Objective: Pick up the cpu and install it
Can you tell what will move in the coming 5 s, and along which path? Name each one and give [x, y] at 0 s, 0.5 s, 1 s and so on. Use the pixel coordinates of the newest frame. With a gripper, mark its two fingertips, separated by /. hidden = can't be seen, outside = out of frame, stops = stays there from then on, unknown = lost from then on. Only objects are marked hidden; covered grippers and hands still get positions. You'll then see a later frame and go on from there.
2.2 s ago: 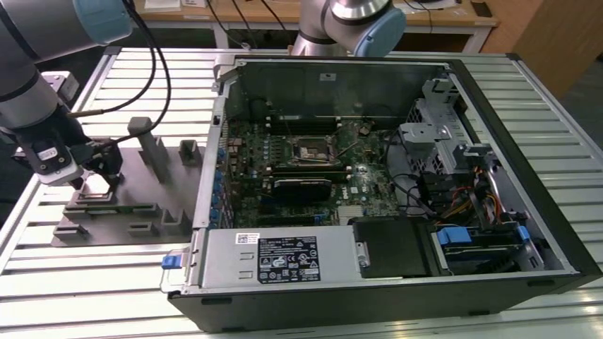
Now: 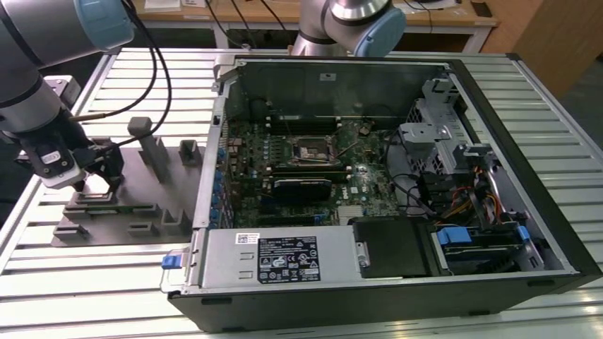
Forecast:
silver square CPU: [96, 186] [96, 186] [96, 186] [95, 186] [94, 184] [92, 182] [90, 179] [87, 175] [85, 173] [83, 170] [81, 167]
gripper: [117, 185]/[85, 187] [117, 185]/[85, 187] [115, 186]/[88, 187] [115, 186]/[88, 187] [114, 184]/[87, 186] [111, 181]/[85, 183] [109, 179]/[82, 180] [107, 176]/[80, 177] [106, 174]/[78, 175] [104, 171]/[76, 173] [102, 168]/[74, 170]

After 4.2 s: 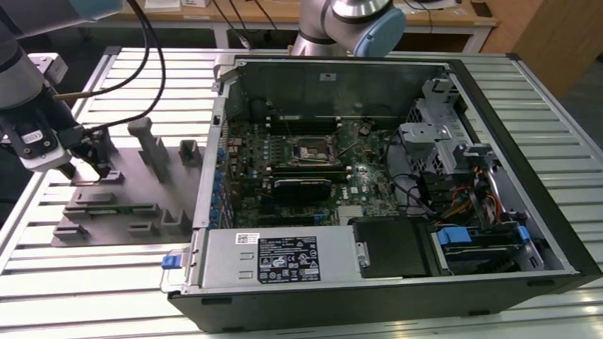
silver square CPU: [84, 171] [82, 169] [80, 166] [77, 163] [75, 159] [72, 156] [69, 153] [66, 150] [63, 146] [60, 142] [57, 138]
gripper: [105, 173]/[77, 174] [103, 170]/[75, 171] [101, 167]/[73, 169] [99, 165]/[71, 166] [97, 162]/[68, 163] [95, 158]/[65, 160] [92, 155]/[62, 156] [89, 151]/[59, 152] [87, 147]/[56, 148] [84, 142]/[53, 144] [81, 138]/[49, 140]

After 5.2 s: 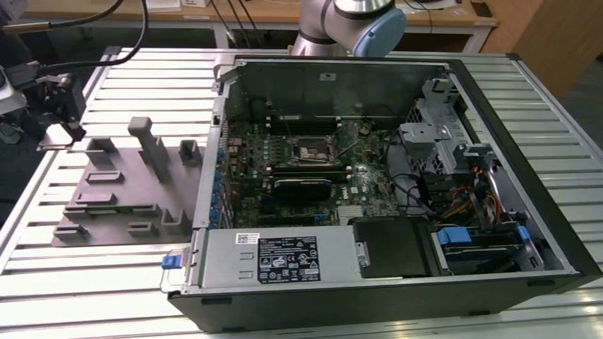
silver square CPU: [56, 137] [52, 132] [48, 127] [43, 122] [39, 117] [35, 112] [31, 106] [27, 101] [27, 98] [34, 98] [41, 98]
gripper: [79, 136]/[48, 138] [76, 131]/[44, 133] [73, 126]/[40, 128] [69, 121]/[36, 123] [66, 116]/[32, 118] [62, 111]/[28, 113] [56, 101]/[20, 103] [54, 98]/[18, 100] [54, 98]/[18, 100] [60, 98]/[24, 100] [66, 98]/[31, 100]

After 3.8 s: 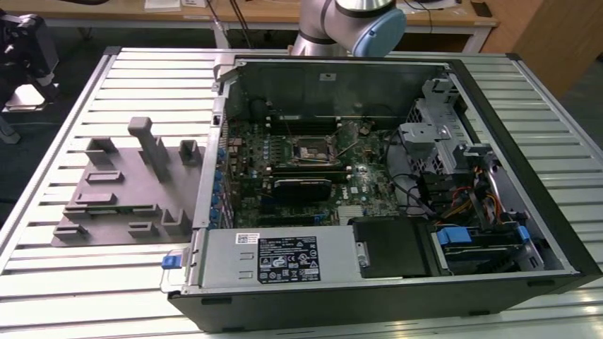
silver square CPU: [24, 98] [31, 98] [38, 98] [45, 98] [52, 98] [64, 98] [76, 97] [88, 97] [100, 97] [112, 97] [125, 97]
gripper: [54, 98]/[18, 100] [58, 98]/[22, 100] [64, 98]/[28, 100] [71, 98]/[35, 100] [80, 98]/[44, 100] [91, 98]/[55, 100] [103, 98]/[67, 100] [114, 98]/[78, 100] [125, 98]/[90, 100] [137, 98]/[102, 99] [149, 98]/[114, 99]

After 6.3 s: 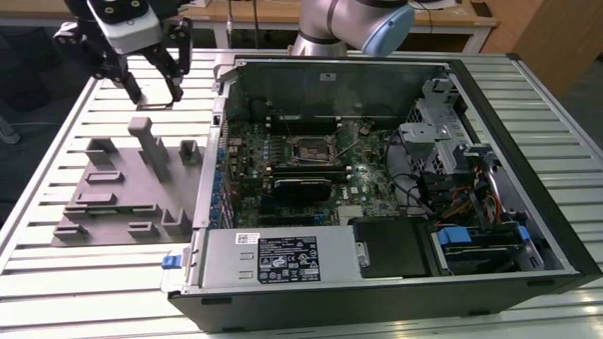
silver square CPU: [155, 97] [166, 97] [177, 97] [188, 96] [199, 96] [210, 96] [222, 96] [235, 95] [246, 97] [256, 98] [267, 100]
gripper: [178, 98]/[143, 99] [189, 98]/[155, 99] [199, 97]/[165, 99] [210, 97]/[176, 99] [220, 97]/[186, 99] [230, 97]/[196, 99] [241, 97]/[208, 99] [254, 97]/[221, 99] [266, 97]/[233, 99] [277, 98]/[244, 99] [285, 100]/[252, 102]

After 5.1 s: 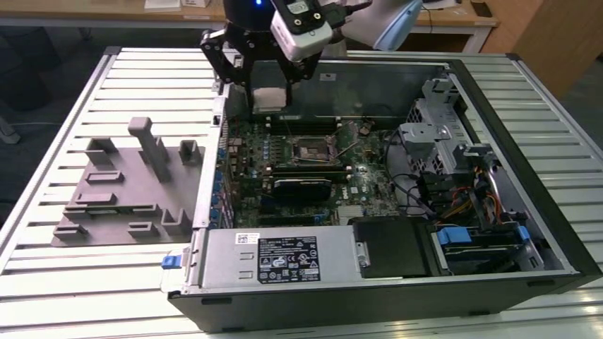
silver square CPU: [269, 100] [276, 104] [282, 108] [288, 112] [294, 115] [299, 118] [305, 121] [311, 124] [314, 124] stops
gripper: [286, 101]/[253, 103] [292, 105]/[260, 107] [298, 109]/[266, 111] [304, 113]/[273, 115] [309, 116]/[279, 118] [315, 120]/[285, 121] [320, 123]/[291, 124] [325, 125]/[296, 127] [328, 126]/[299, 128] stops

